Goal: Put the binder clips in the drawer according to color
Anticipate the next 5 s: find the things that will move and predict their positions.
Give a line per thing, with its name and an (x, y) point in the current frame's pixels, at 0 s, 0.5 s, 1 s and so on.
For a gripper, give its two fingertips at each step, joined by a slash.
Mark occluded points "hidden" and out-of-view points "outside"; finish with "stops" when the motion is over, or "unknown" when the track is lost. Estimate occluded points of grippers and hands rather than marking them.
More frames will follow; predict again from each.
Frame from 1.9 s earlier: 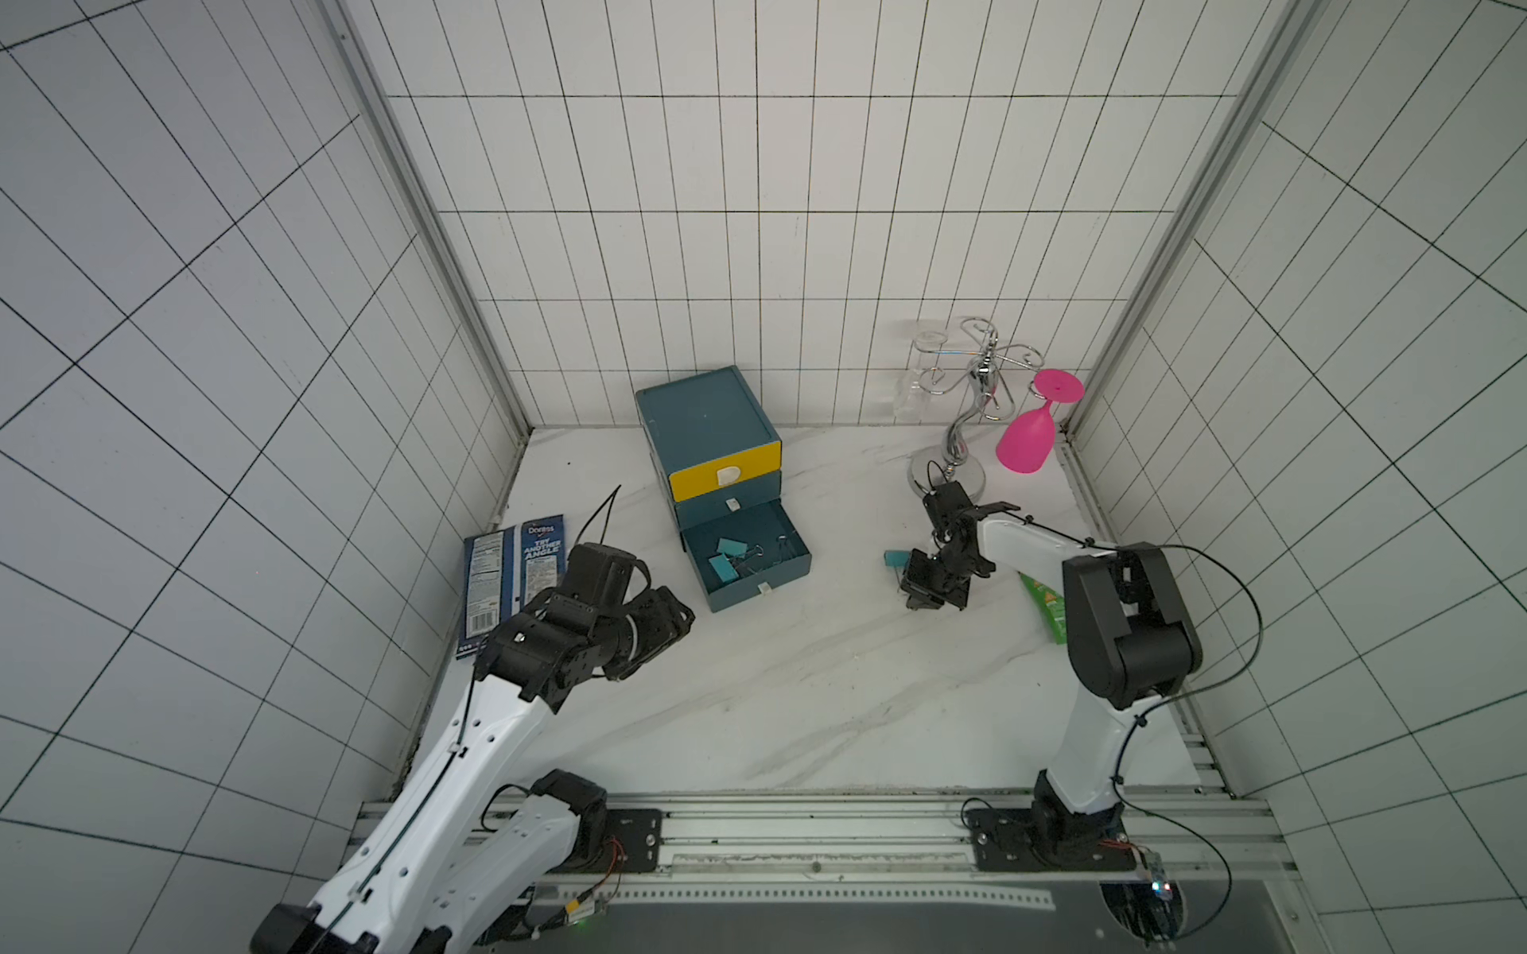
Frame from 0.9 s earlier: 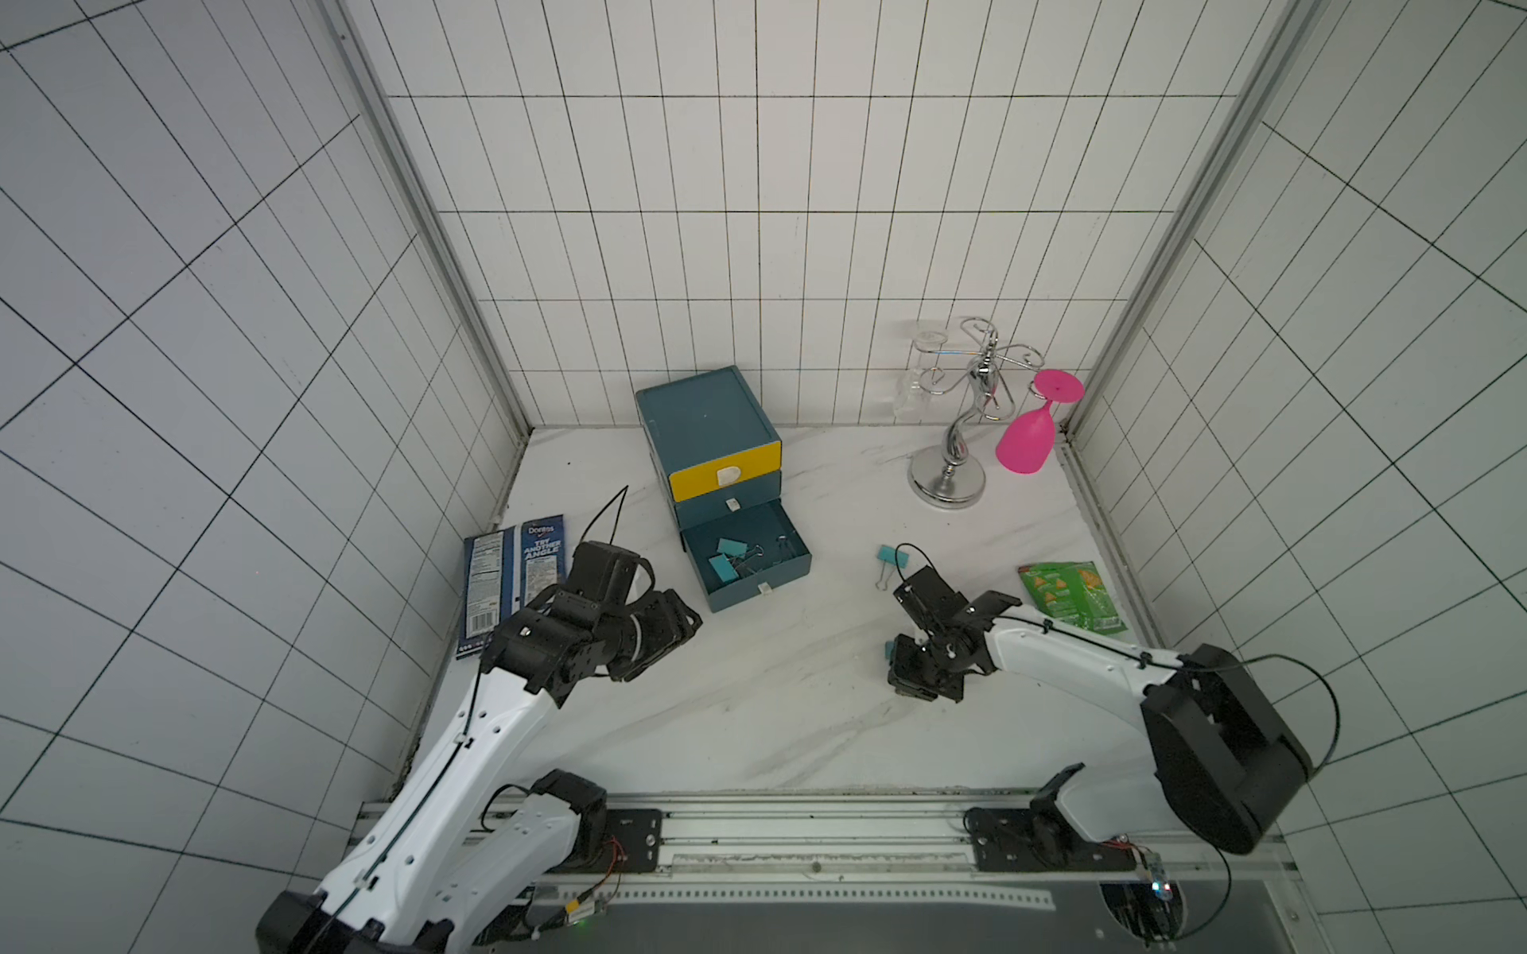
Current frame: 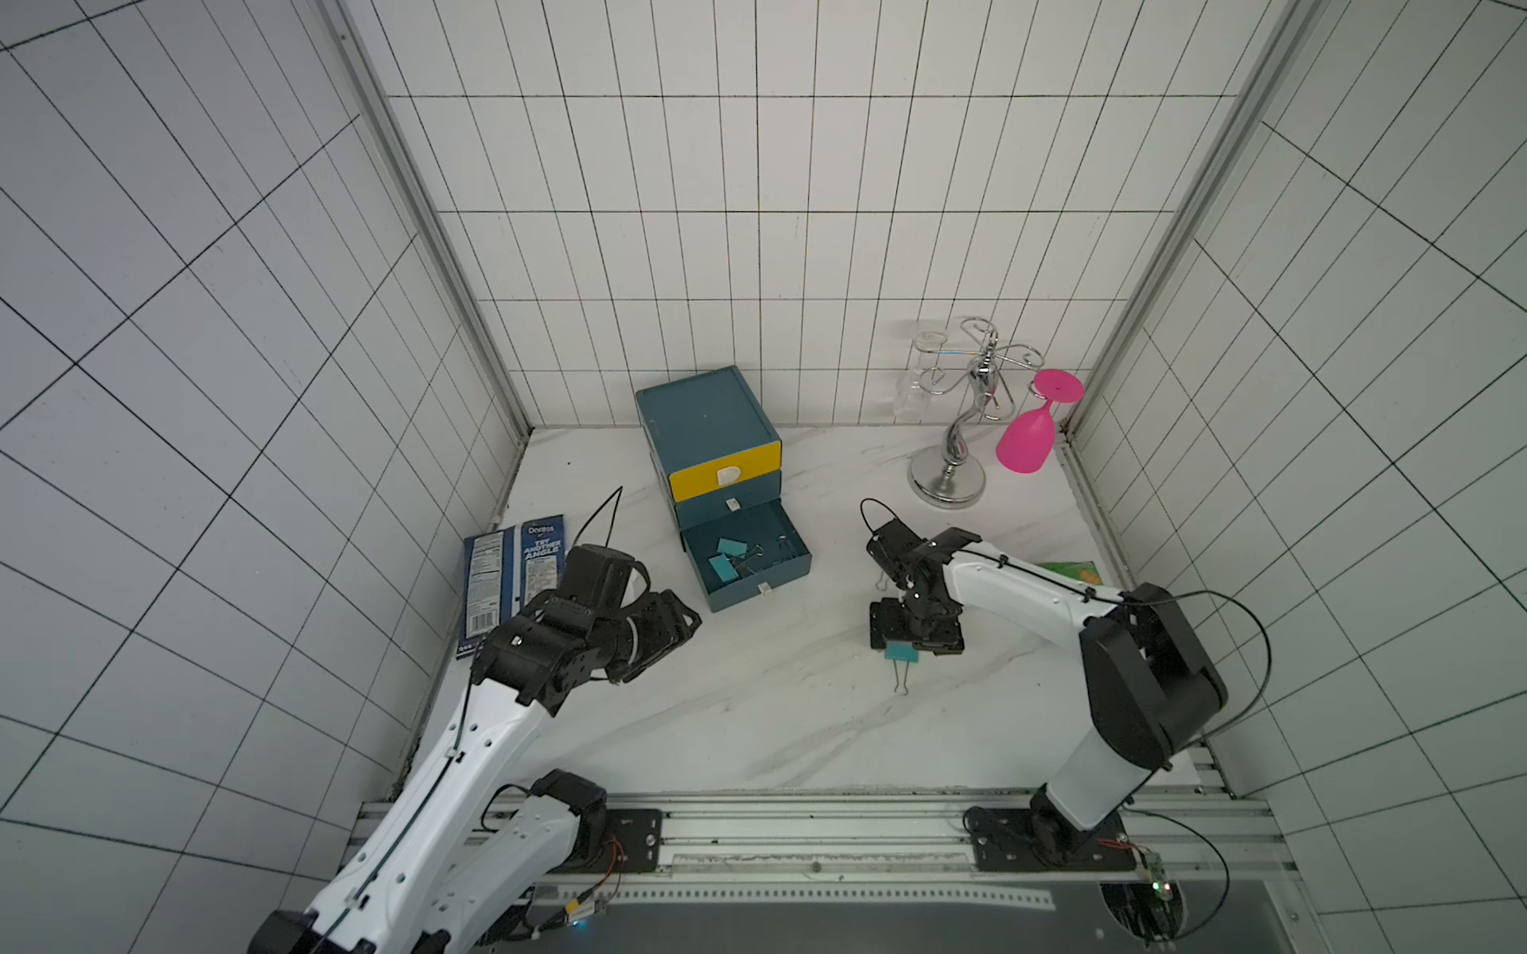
teal binder clip: (902, 656) (904, 656) (890, 625) (836, 549) (800, 520) (779, 515) (766, 532) stops
robot's left gripper: (664, 645)/(699, 620) (661, 643)/(696, 618) (660, 643)/(694, 617) (654, 644)/(688, 619) (649, 650)/(683, 626) (643, 655)/(678, 630) (650, 650)/(685, 625) (661, 624)/(695, 600) (672, 580)/(703, 555) stops
robot's right gripper: (881, 648)/(934, 651) (884, 649)/(923, 652) (873, 614)/(903, 618) (828, 529)/(854, 539) (786, 501)/(808, 516) (771, 491)/(799, 510) (790, 501)/(824, 518) (850, 533)/(894, 545) (879, 536)/(927, 550) (884, 542)/(928, 557) (878, 545)/(917, 559)

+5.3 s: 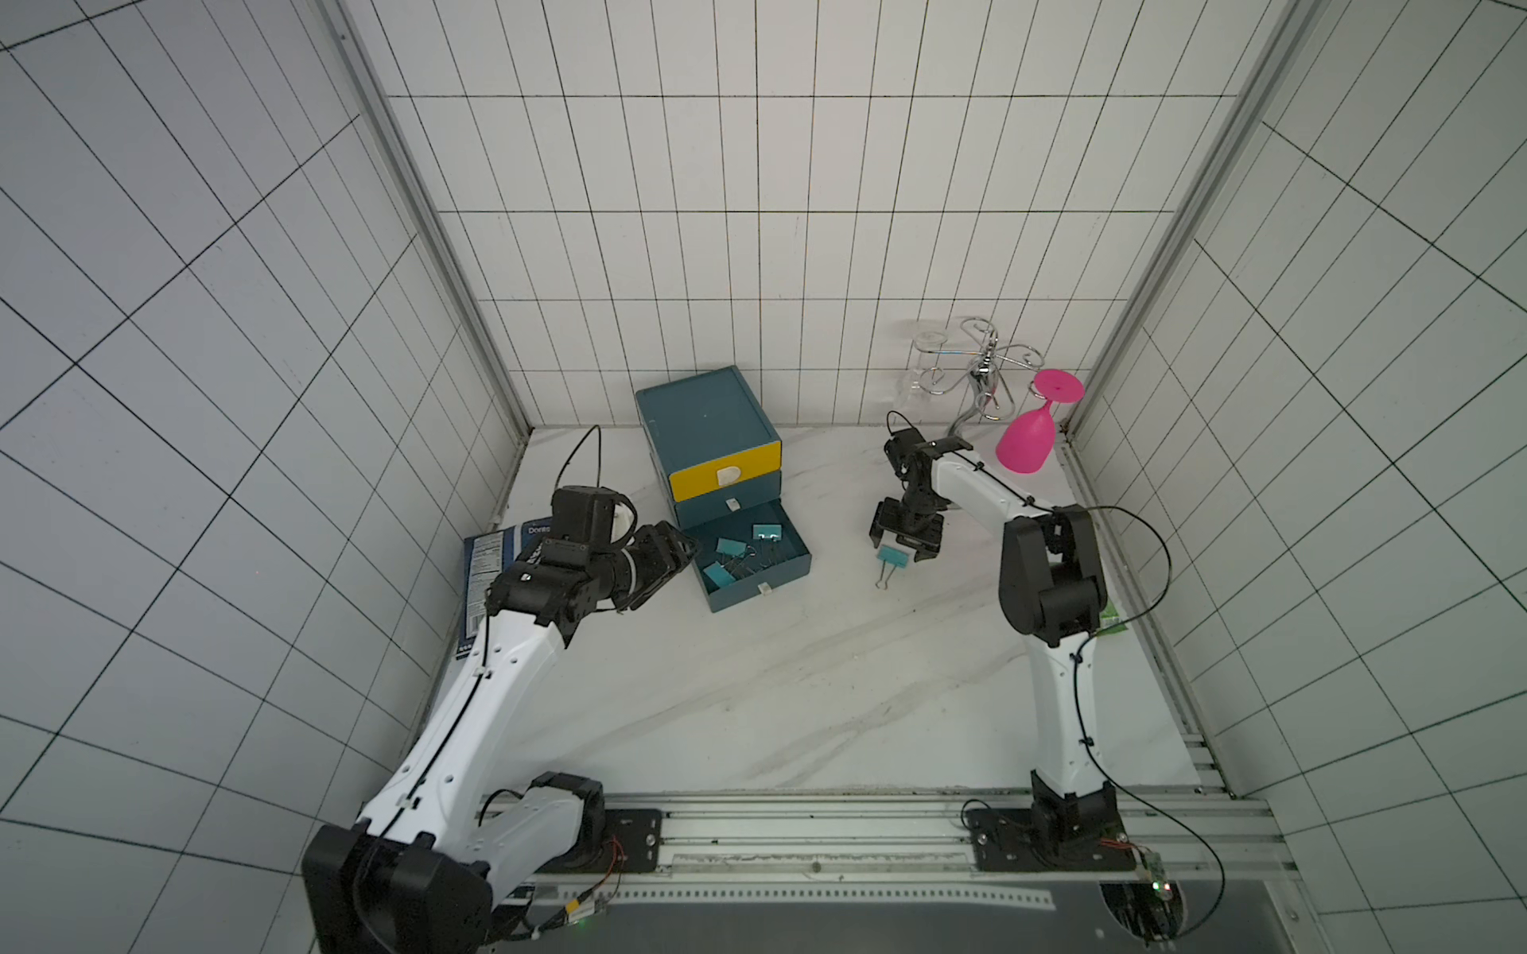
teal binder clip: (892, 560) (895, 560) (882, 559) (855, 550) (800, 524) (775, 525) stops
robot's left gripper: (668, 572)/(698, 546) (668, 572)/(697, 546) (670, 576)/(699, 549) (675, 609)/(700, 579) (671, 625)/(696, 595) (670, 628)/(695, 598) (668, 624)/(694, 593) (676, 637)/(695, 603) (685, 650)/(696, 617) (697, 638)/(697, 637) (711, 625)/(712, 624)
robot's right gripper: (878, 545)/(915, 558) (882, 551)/(909, 560) (884, 560)/(910, 571) (829, 527)/(853, 541) (776, 504)/(798, 520) (765, 494)/(789, 514) (768, 503)/(795, 523) (802, 543)/(823, 554) (848, 567)/(863, 577) (854, 567)/(855, 568) (834, 569)/(835, 570)

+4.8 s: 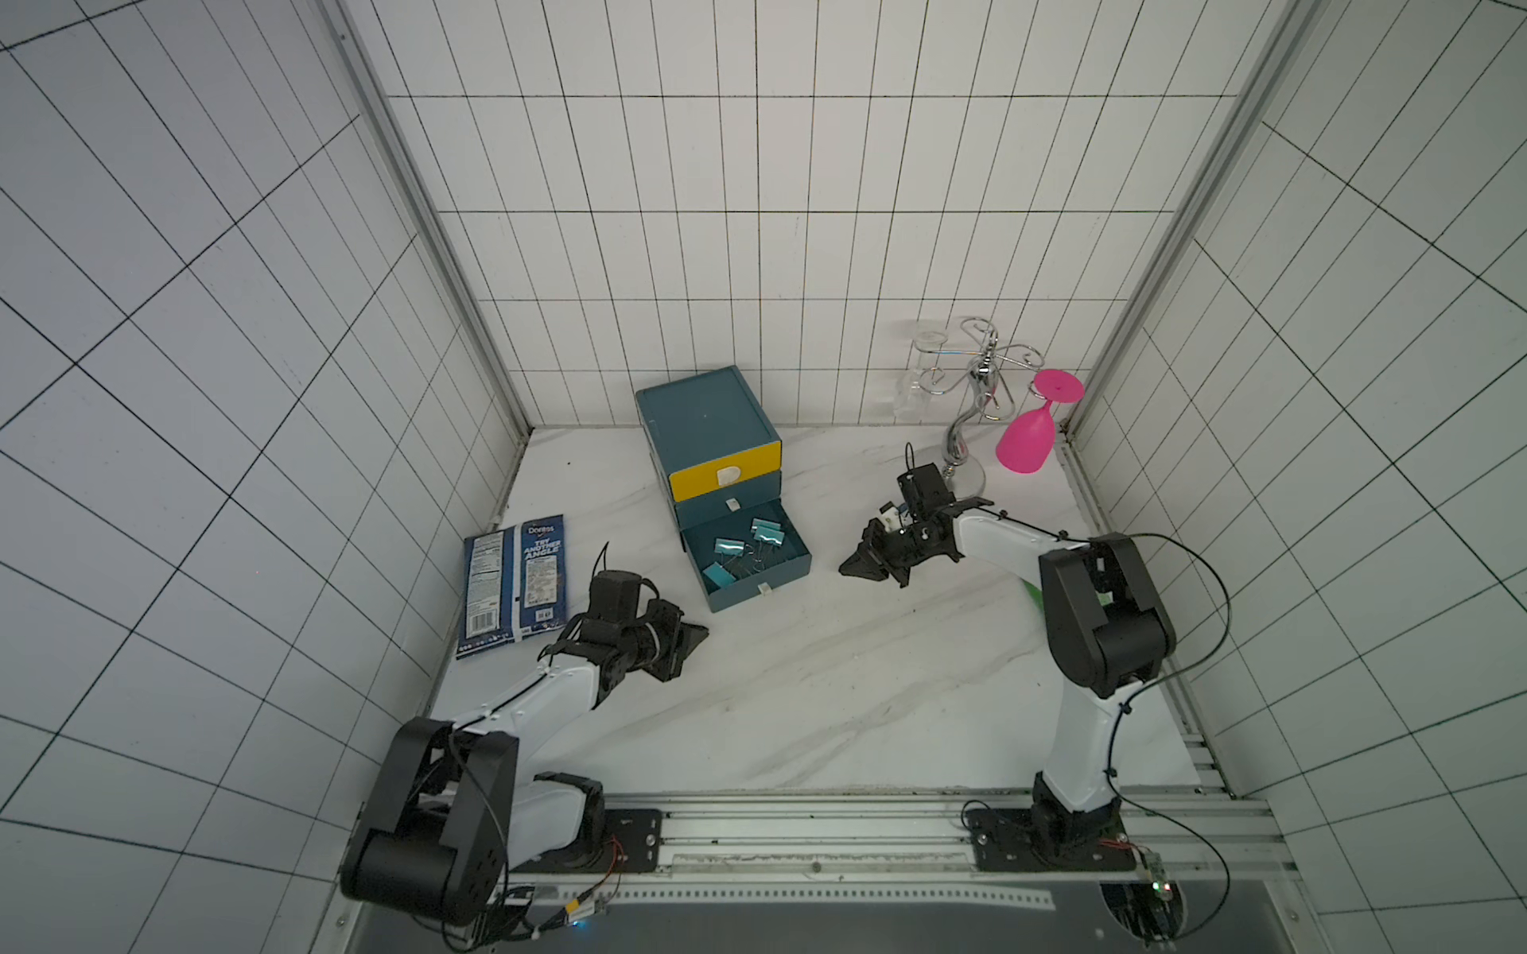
teal drawer: (747, 553) (747, 553) (744, 550) (742, 546) (742, 544) (737, 534) (733, 525) (728, 516) (723, 508) stops
robot's left gripper: (706, 630)/(706, 630) (717, 611)/(717, 610) (720, 602)/(720, 601) (721, 595)/(721, 595) (721, 595)/(721, 594) (719, 581)/(719, 580) (709, 567)/(709, 566) (705, 563)/(705, 562) (704, 557)/(704, 557) (700, 563)/(700, 563) (672, 557)/(673, 556)
robot's right gripper: (841, 569)/(842, 570) (823, 568)/(824, 569) (809, 556)/(810, 557) (801, 550)/(801, 551) (804, 572)/(804, 573) (788, 544)/(788, 544) (781, 535)/(781, 536) (775, 527)/(775, 528) (770, 516)/(770, 517) (762, 514)/(763, 515) (783, 537)/(783, 538)

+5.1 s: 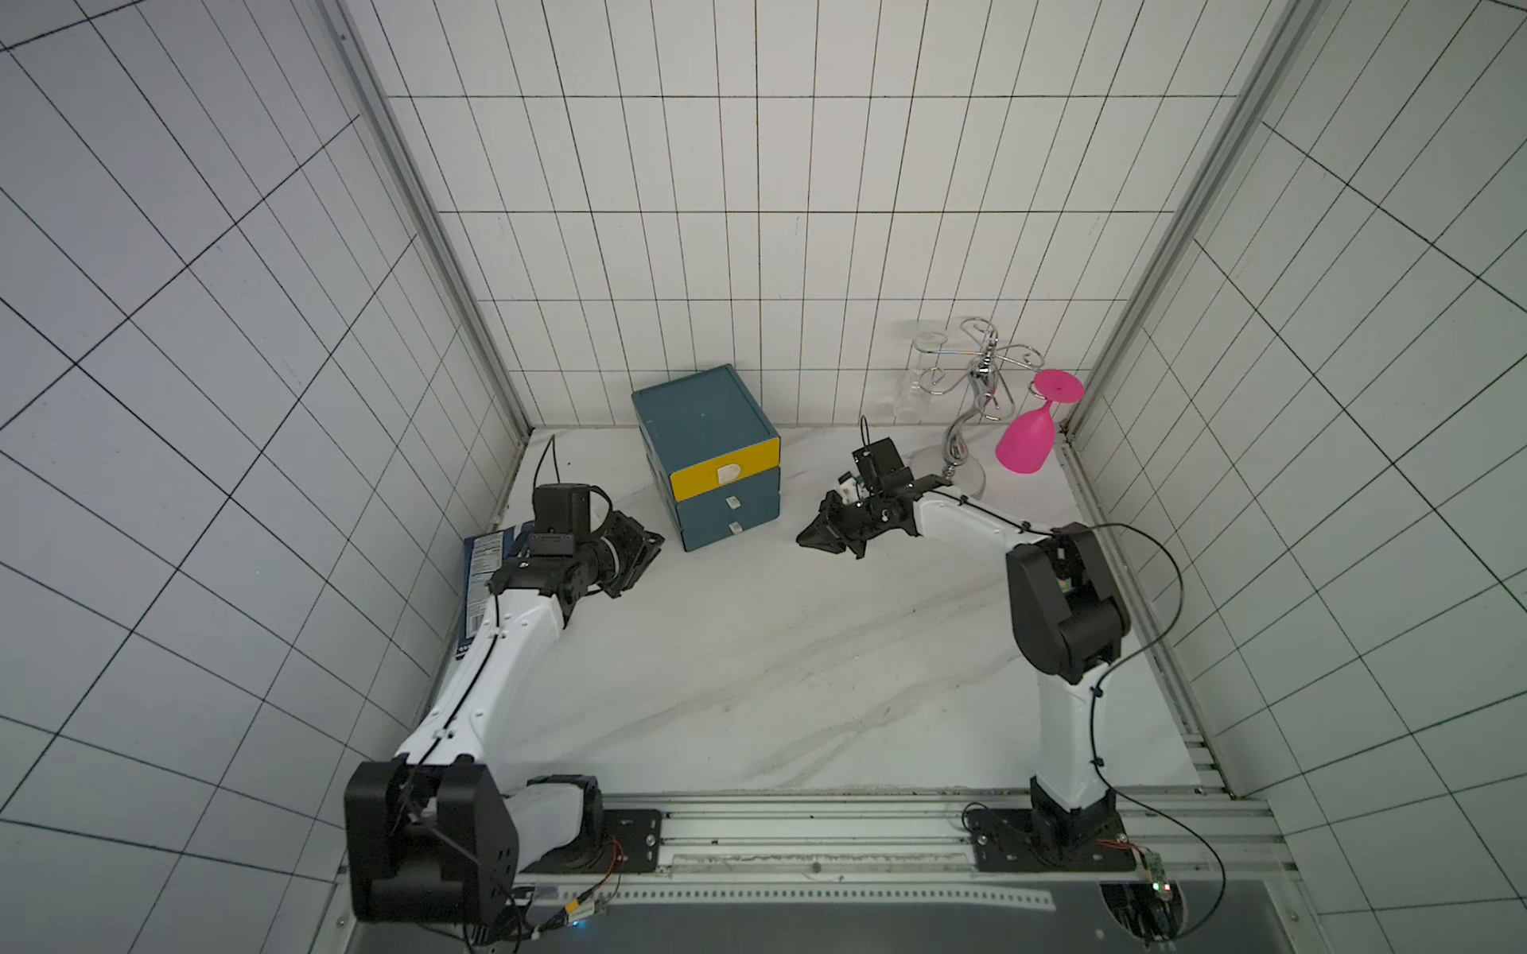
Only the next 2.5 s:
robot's left gripper: (657, 547)/(662, 538) (545, 545)/(585, 516) (512, 574)/(576, 550) (538, 600)/(596, 577) (558, 562)/(613, 544) (565, 537)/(620, 522)
robot's right gripper: (798, 538)/(801, 542) (907, 547)/(935, 552) (988, 534)/(1061, 545) (1009, 578)/(1074, 591) (1006, 561)/(1067, 574) (1012, 542)/(1071, 556)

